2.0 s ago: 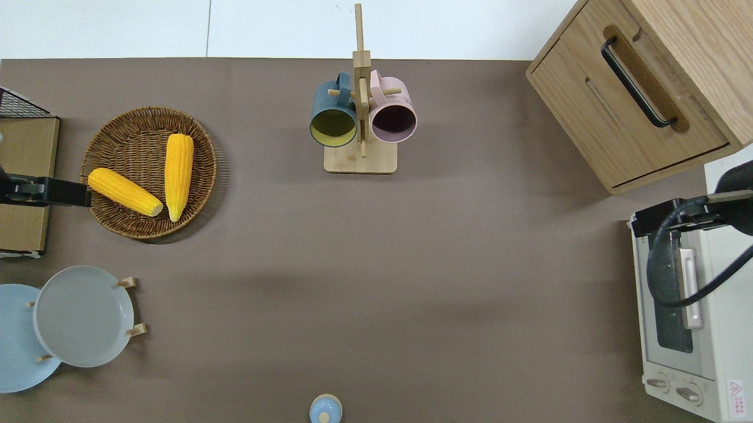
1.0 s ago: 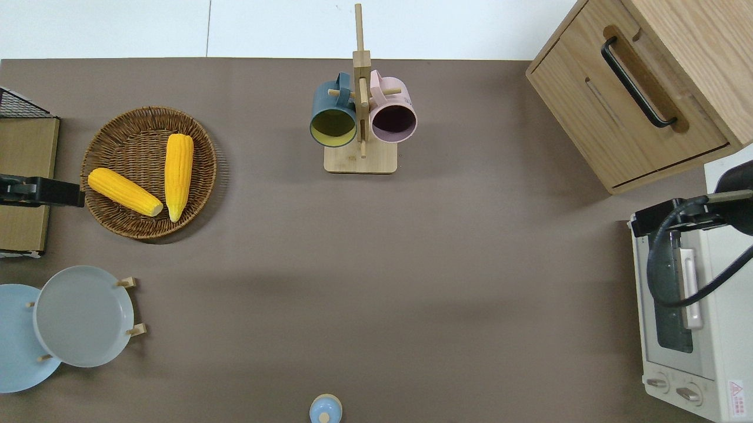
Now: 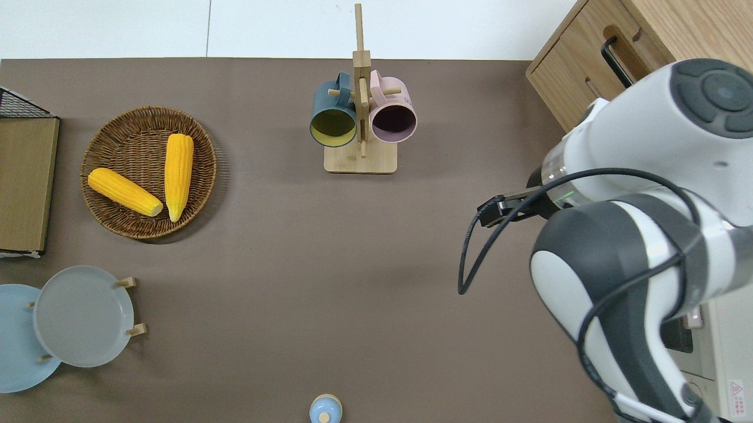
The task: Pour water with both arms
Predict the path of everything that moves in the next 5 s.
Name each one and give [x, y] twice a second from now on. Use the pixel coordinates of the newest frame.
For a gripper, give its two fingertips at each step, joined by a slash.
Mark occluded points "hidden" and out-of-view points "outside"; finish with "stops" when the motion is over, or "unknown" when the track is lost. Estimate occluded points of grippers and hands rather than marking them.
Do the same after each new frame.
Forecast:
pink mug: [393, 109] [393, 109] [393, 109] [393, 109] [393, 109] [393, 109] [394, 107] [400, 107] [429, 110] [467, 122] [502, 166]
right gripper: [481, 211]/[486, 226] [427, 179]/[433, 192] [404, 155]/[412, 168] [400, 135]/[410, 149] [401, 128]/[412, 143] [401, 123]/[413, 136] [402, 120]/[412, 131] [409, 120]/[418, 131] [439, 122]/[447, 132] [478, 132]/[486, 142] [513, 174]/[520, 184]

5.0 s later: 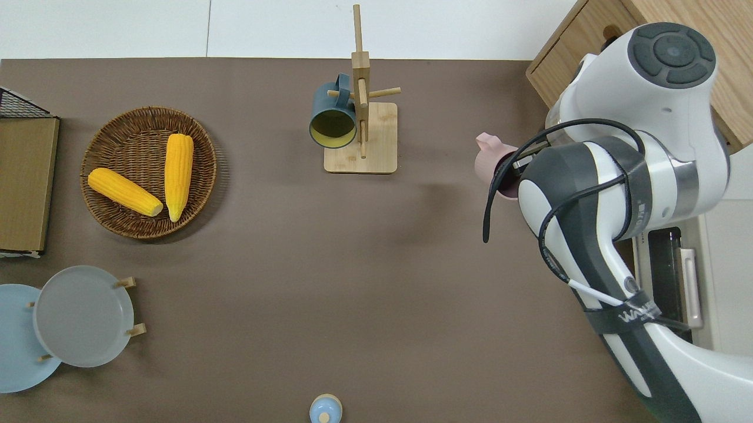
pink mug: [502, 166] [420, 226] [347, 271] [305, 274] [280, 272] [275, 266] [278, 262] stops
clear water bottle: hidden hidden [40, 225] [94, 259] [131, 280] [151, 287] [162, 291] [193, 307] [227, 335] [256, 351] [269, 349]
left gripper: outside outside [40, 200]/[25, 239] [99, 239]/[85, 273] [138, 262]/[126, 294] [157, 269]/[145, 301] [168, 272]/[157, 305] [202, 290]/[191, 321] [239, 322]/[226, 350] [271, 340]/[258, 367] [288, 337]/[272, 363]
right gripper: [513, 174]/[520, 184] [425, 230]/[435, 235] [350, 272]/[361, 272] [306, 272]/[318, 272] [282, 269]/[293, 269] [277, 262]/[290, 264] [280, 251]/[294, 261] [333, 236]/[343, 252] [447, 210]/[453, 226] [557, 195]/[561, 213] [631, 203]/[634, 219]

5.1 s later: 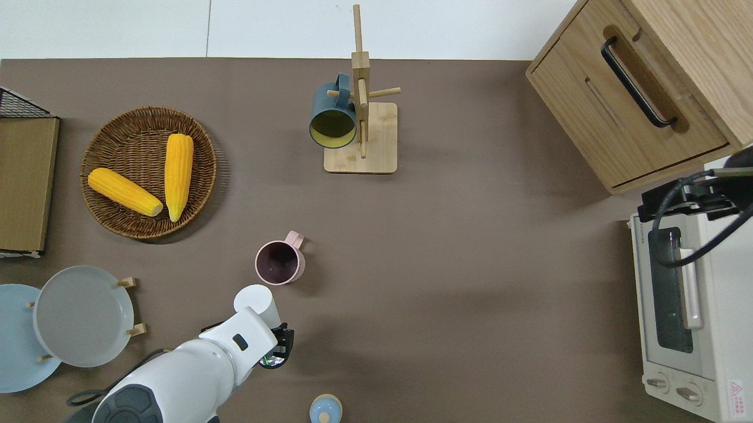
clear water bottle: [271, 349] [272, 345] [272, 341] [273, 337] stops
left gripper: [289, 336]/[273, 362] [291, 331]/[259, 342] [292, 326]/[257, 334] [294, 322]/[256, 327] [295, 317]/[255, 320] stops

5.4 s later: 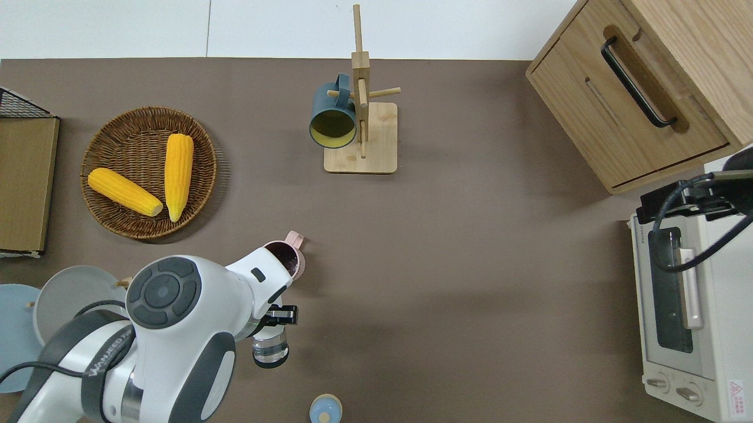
clear water bottle: [271, 334] [273, 337] [254, 320] [175, 276] [127, 249] hidden hidden hidden hidden hidden hidden
left gripper: [293, 315]/[253, 320] [294, 323]/[257, 331] [272, 304]/[240, 322] [183, 259]/[162, 284] [129, 231]/[115, 262] outside outside outside outside outside outside

